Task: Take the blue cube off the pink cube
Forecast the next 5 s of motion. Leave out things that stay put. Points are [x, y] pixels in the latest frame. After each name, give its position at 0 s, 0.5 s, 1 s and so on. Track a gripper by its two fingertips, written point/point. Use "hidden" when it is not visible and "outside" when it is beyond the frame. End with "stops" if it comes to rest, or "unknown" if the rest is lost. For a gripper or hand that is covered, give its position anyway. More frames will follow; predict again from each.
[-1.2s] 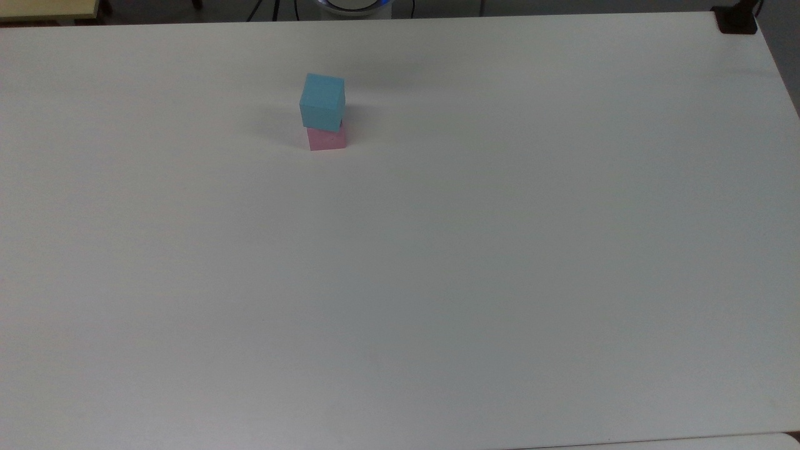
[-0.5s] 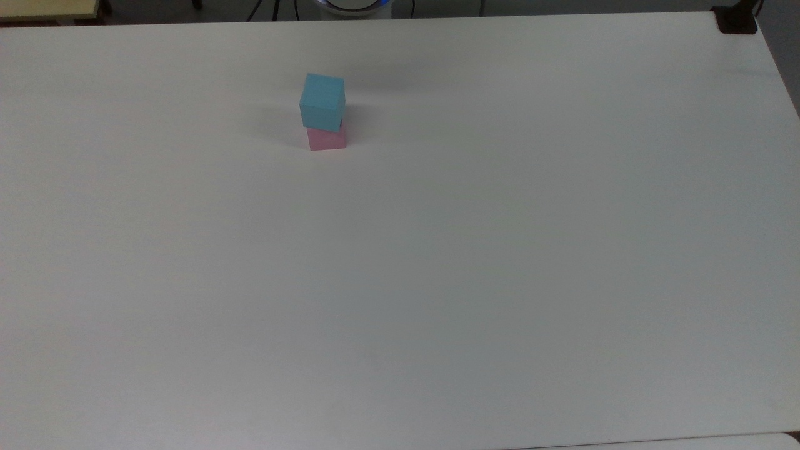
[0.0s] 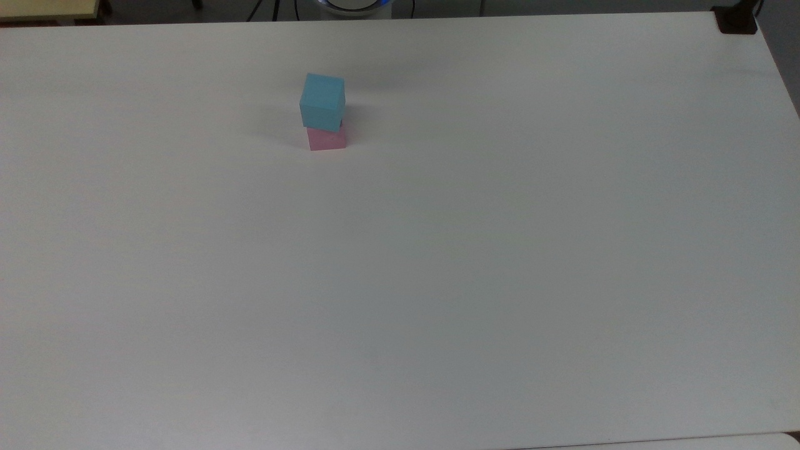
blue cube: [322, 103] [322, 103] [322, 103] [322, 103] [322, 103] [322, 108] [344, 133] [391, 174] [412, 187] [419, 190] [419, 190]
black two-finger gripper: outside [232, 19]/[302, 18] [263, 58]/[327, 67] [280, 81]/[340, 89] [288, 97]/[343, 104] [304, 103]/[340, 110] [324, 127]/[364, 131] [372, 168]/[409, 171] [377, 181]/[426, 177] [355, 157]/[418, 152] [292, 72]/[363, 75]

